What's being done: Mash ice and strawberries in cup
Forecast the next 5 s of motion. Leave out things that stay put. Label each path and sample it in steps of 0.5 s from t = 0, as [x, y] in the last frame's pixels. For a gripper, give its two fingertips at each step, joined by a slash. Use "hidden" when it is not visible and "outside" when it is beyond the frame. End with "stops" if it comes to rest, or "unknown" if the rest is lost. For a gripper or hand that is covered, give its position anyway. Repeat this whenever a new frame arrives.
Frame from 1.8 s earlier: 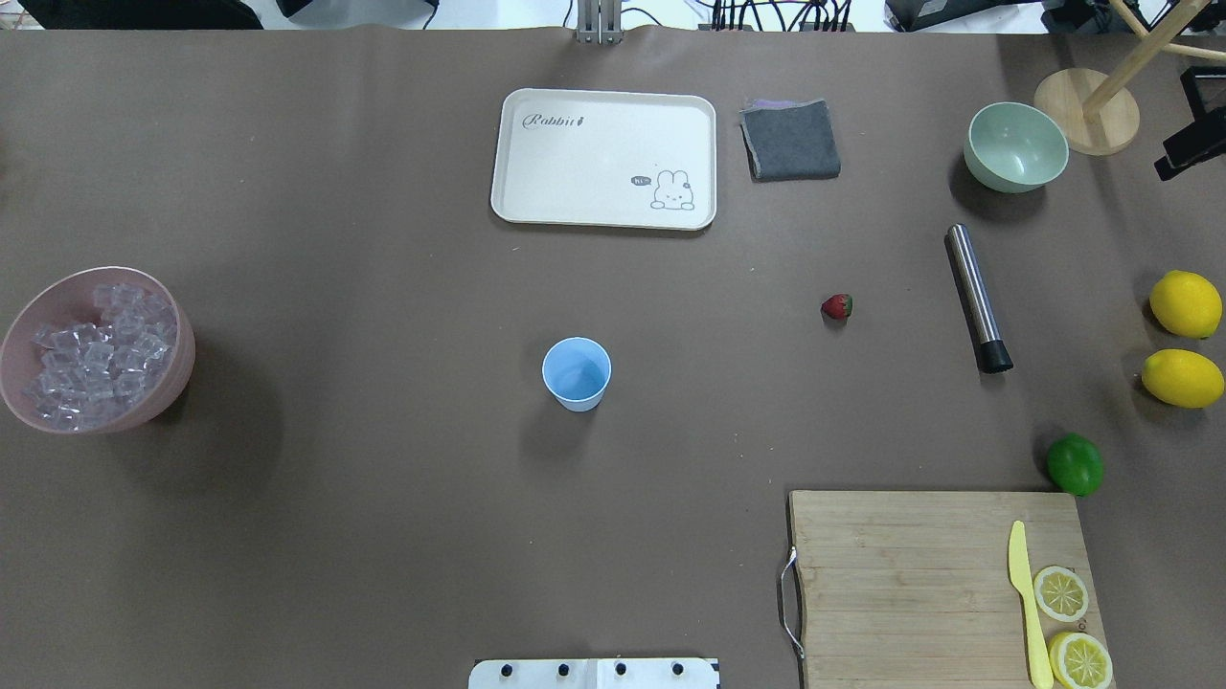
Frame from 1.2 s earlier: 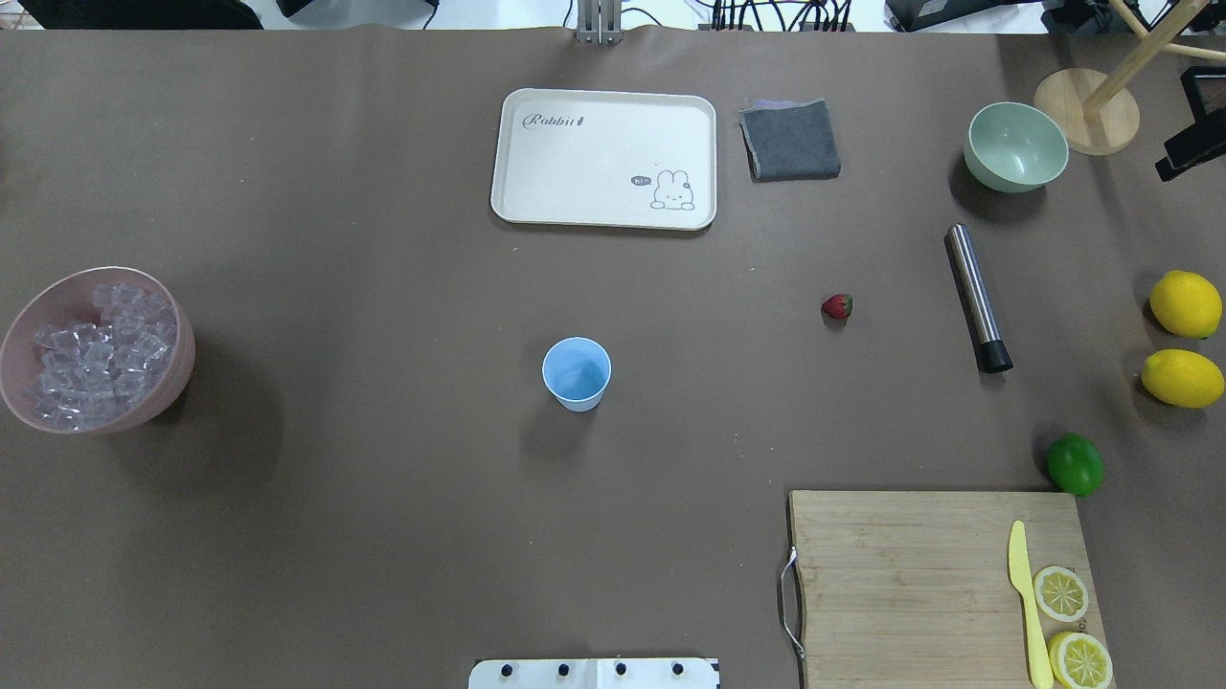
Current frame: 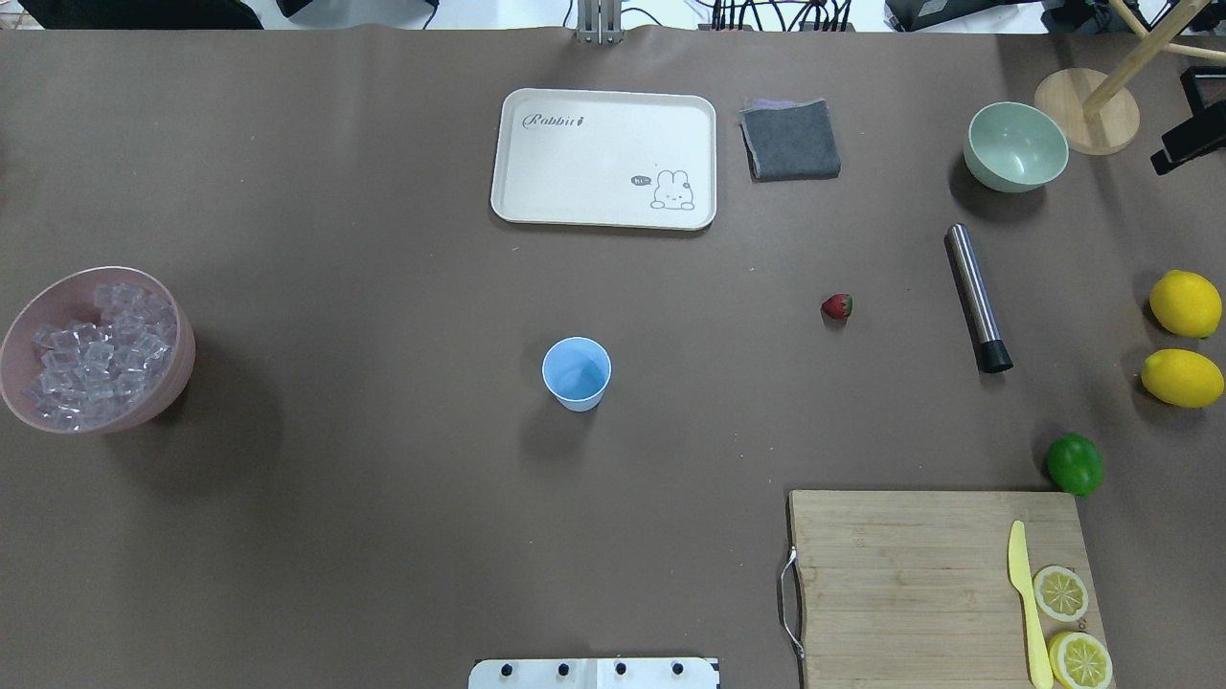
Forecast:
clear ice cube: [146, 364] [146, 364] [146, 364] [146, 364] [146, 364] [146, 364] [147, 364] [150, 365] [151, 361] [136, 329] [143, 269]
robot's left gripper: outside outside outside [1, 197]/[47, 251] [60, 224]/[87, 287] [120, 281]/[136, 342] [130, 307]/[144, 362] [133, 315]/[146, 369] [149, 339]/[156, 370] [130, 323]/[135, 341] [123, 265]/[129, 283]
robot's right gripper: [1160, 165]/outside [1163, 171]/outside [1166, 174]/outside [1167, 175]/outside [1168, 178]/outside [1174, 182]/outside stops

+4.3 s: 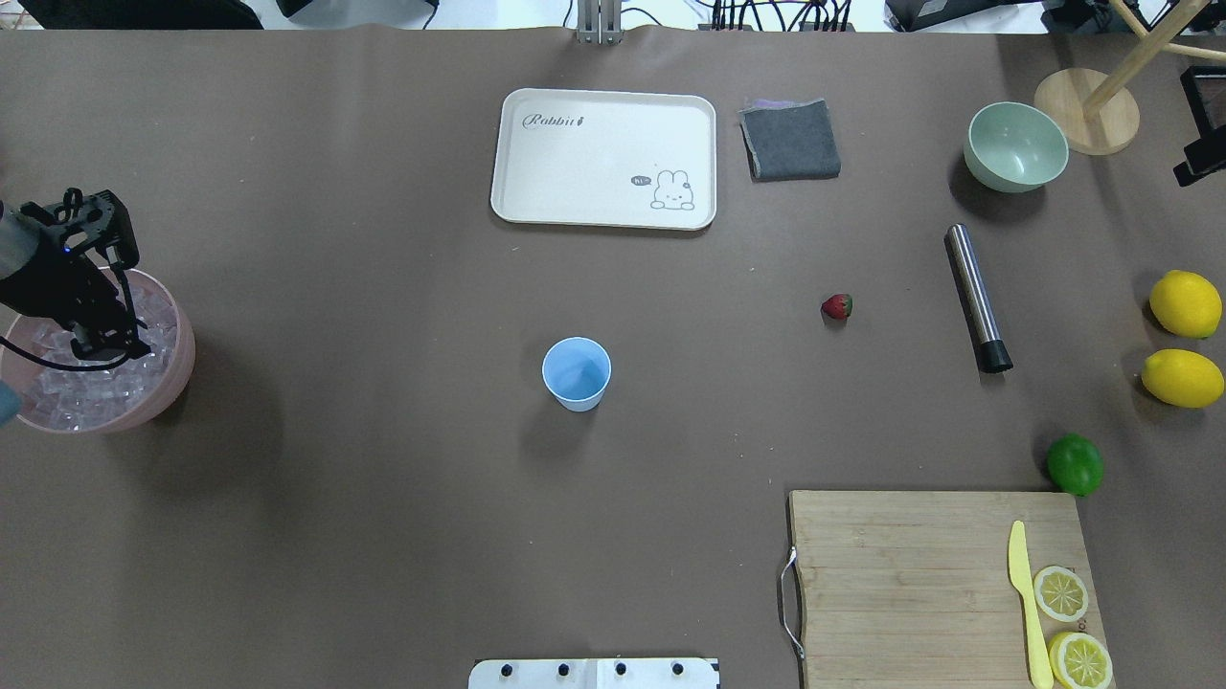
clear ice cube: [146, 350] [123, 300] [183, 224] [321, 230] [422, 275] [477, 302] [523, 326] [570, 350] [580, 370] [577, 380] [573, 379]
robot's left gripper: [144, 338]/[148, 356] [115, 298]/[120, 316] [165, 219]/[171, 236] [306, 226]/[314, 241] [412, 274]/[422, 289] [529, 303]/[543, 317] [567, 309]/[581, 323] [574, 329]/[588, 344] [568, 354]/[582, 369] [577, 365]/[592, 382] [550, 317]/[593, 361]
robot's right gripper: [1183, 177]/outside [1183, 178]/outside [1170, 185]/outside [1149, 187]/[1224, 170] [1136, 186]/[1212, 168] [1133, 197]/[1209, 179] stops

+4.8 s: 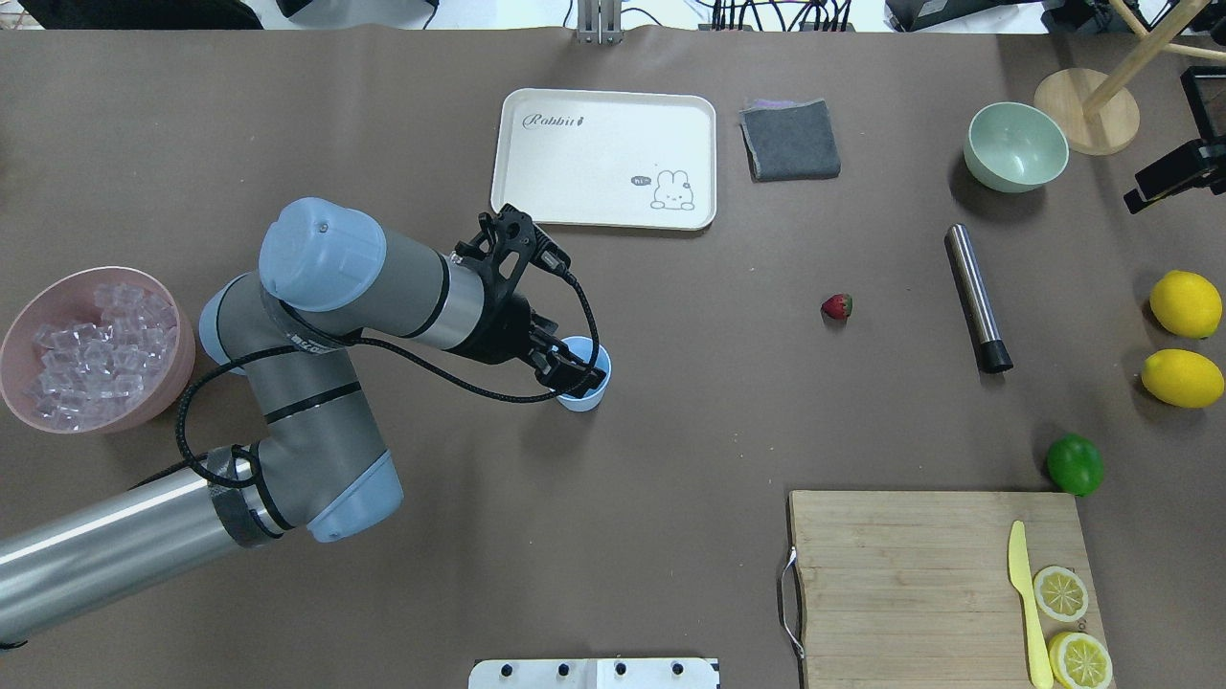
robot's left gripper: [559, 336]/[600, 380] [509, 276]/[553, 320] [381, 213]/[419, 255] [214, 183]/[244, 231] [120, 217]/[146, 268] [94, 250]/[116, 303] [113, 279]/[131, 330] [124, 301]/[139, 352] [128, 309]/[144, 360] [126, 312]/[142, 360] [130, 334]/[139, 363]
robot's right gripper: [1132, 204]/[1209, 186] [1128, 203]/[1204, 184] [1100, 211]/[1173, 190] [1074, 216]/[1145, 192] [1062, 220]/[1132, 194] [1064, 218]/[1134, 192] [1070, 215]/[1143, 187] stops

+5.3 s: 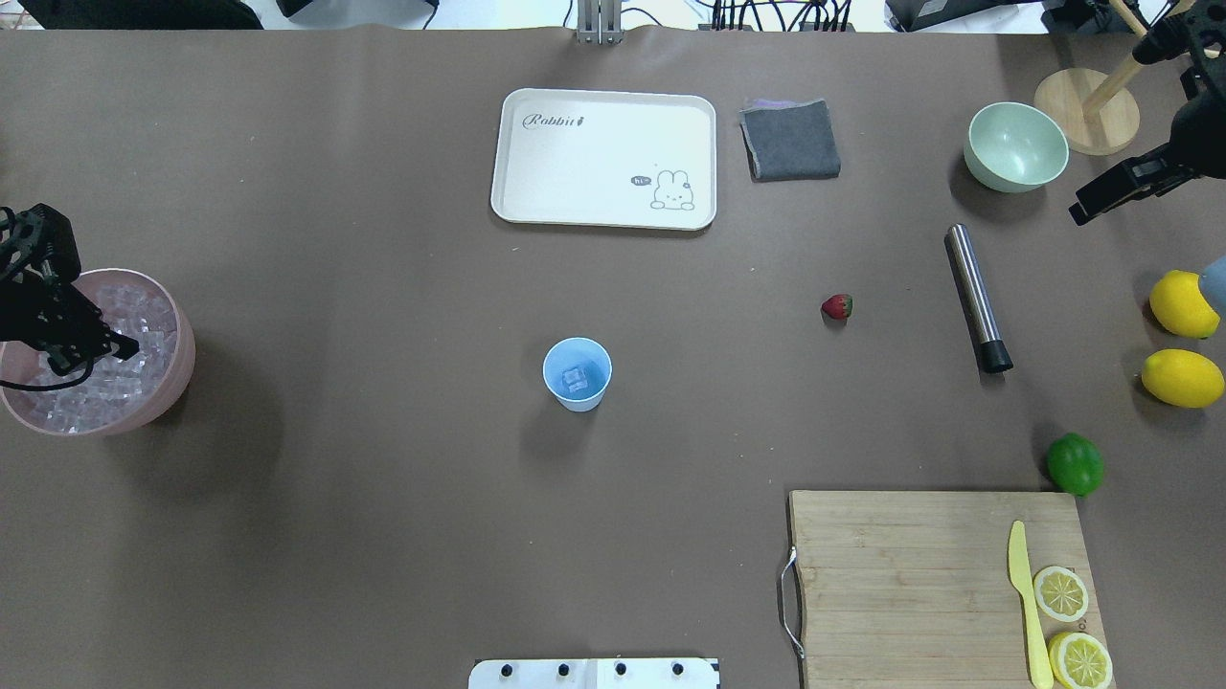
clear ice cube: [126, 337] [126, 337] [126, 337] [126, 337] [129, 339] [133, 342] [126, 336] [126, 311] [188, 252] [279, 237] [389, 262]
robot's left gripper: [135, 351]/[136, 354] [123, 341]/[123, 341] [103, 319]/[115, 352] [94, 304]/[115, 358] [117, 311]/[138, 366] [130, 332]/[142, 367] [124, 332]/[130, 351] [122, 310]/[128, 329] [179, 251]/[186, 268] [276, 223]/[286, 237] [386, 250]/[400, 263]
robot's right gripper: [1077, 216]/[1150, 188] [1077, 217]/[1151, 190] [1071, 219]/[1145, 193] [1064, 219]/[1137, 193] [1062, 222]/[1135, 195] [1065, 223]/[1138, 197] [1064, 224]/[1138, 198] [1063, 222]/[1137, 196] [1061, 221]/[1134, 195] stops

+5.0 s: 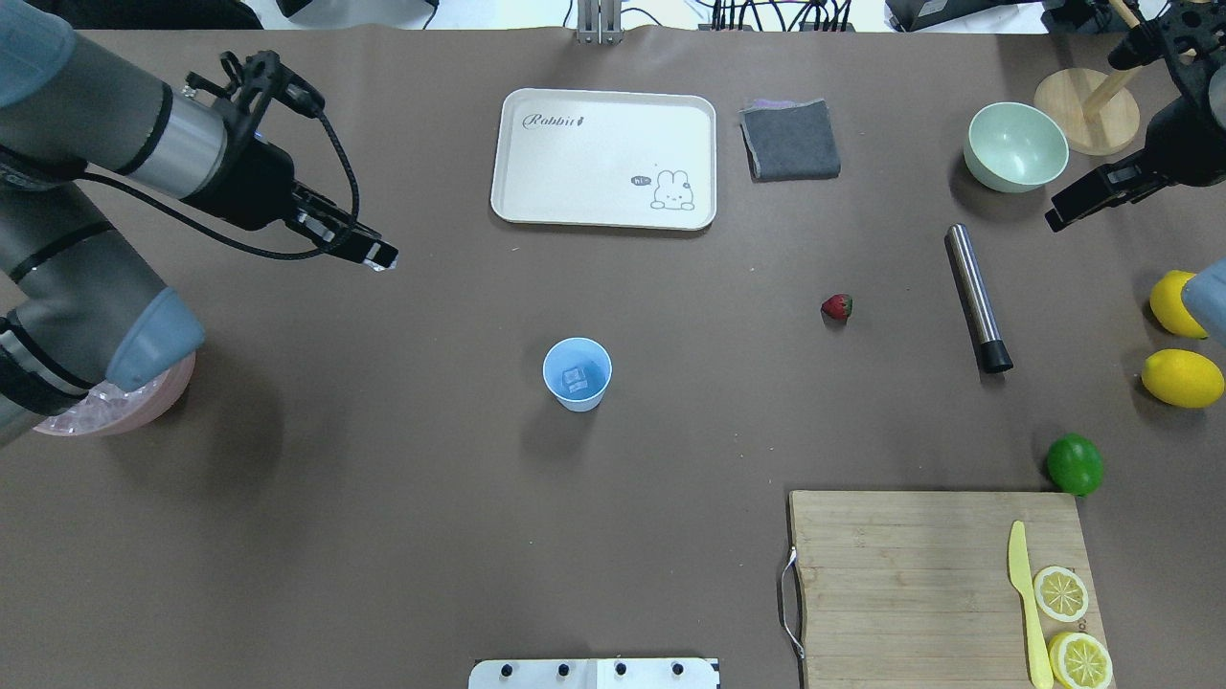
clear ice cube: [385, 260] [469, 294] [541, 331] [579, 367] [583, 379] [579, 388] stops
robot's left gripper: [380, 248]/[394, 261] [484, 289]/[501, 302] [550, 326]/[569, 340] [573, 354]/[592, 368] [578, 361]/[597, 376] [550, 328]/[599, 366] [477, 266]/[521, 309] [364, 229]/[398, 277] [217, 203]/[242, 256] [127, 242]/[146, 299] [108, 269]/[126, 325]
robot's right gripper: [1052, 222]/[1125, 195] [1051, 223]/[1124, 196] [1050, 224]/[1123, 196] [1052, 225]/[1125, 198] [1054, 227]/[1127, 200] [1054, 228]/[1127, 200] [1050, 229]/[1122, 202] [1040, 233]/[1112, 205] [1035, 239]/[1105, 211] stops

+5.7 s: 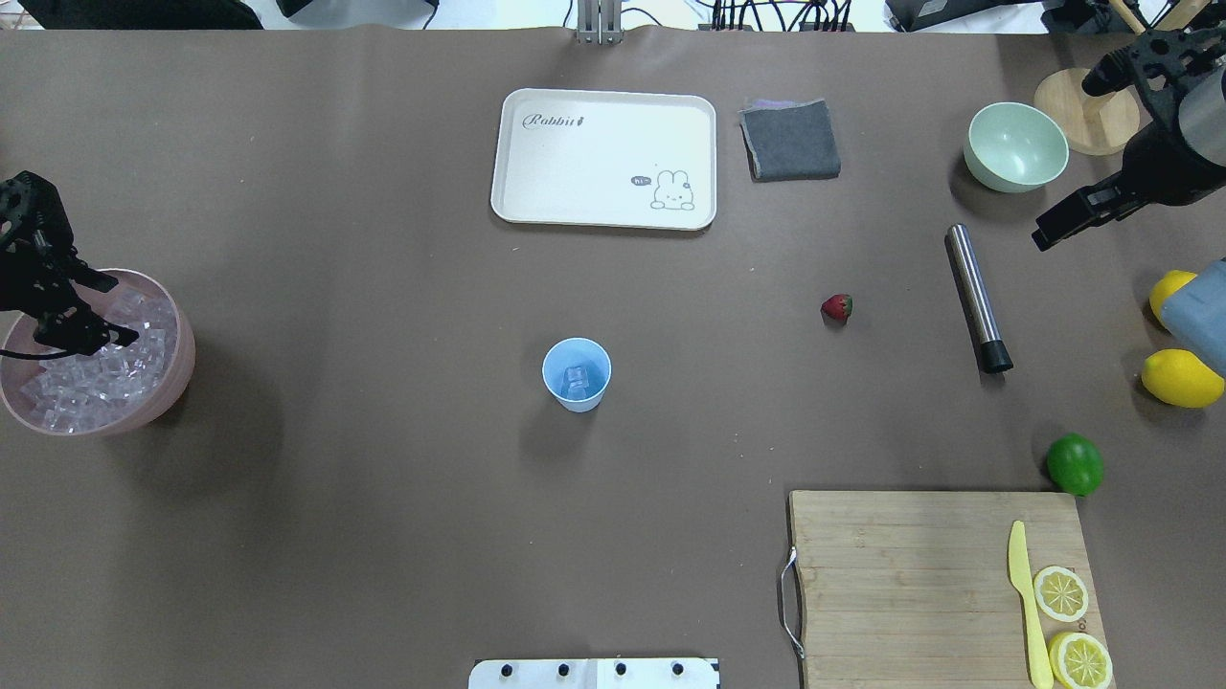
robot's left gripper: [116, 289]/[134, 339] [124, 297]/[143, 348] [131, 305]/[149, 355] [146, 331]/[150, 347] [126, 324]/[126, 324] [101, 306]/[109, 327] [81, 291]/[103, 345] [96, 298]/[118, 352] [105, 306]/[124, 352] [100, 313]/[118, 359] [107, 330]/[115, 350]

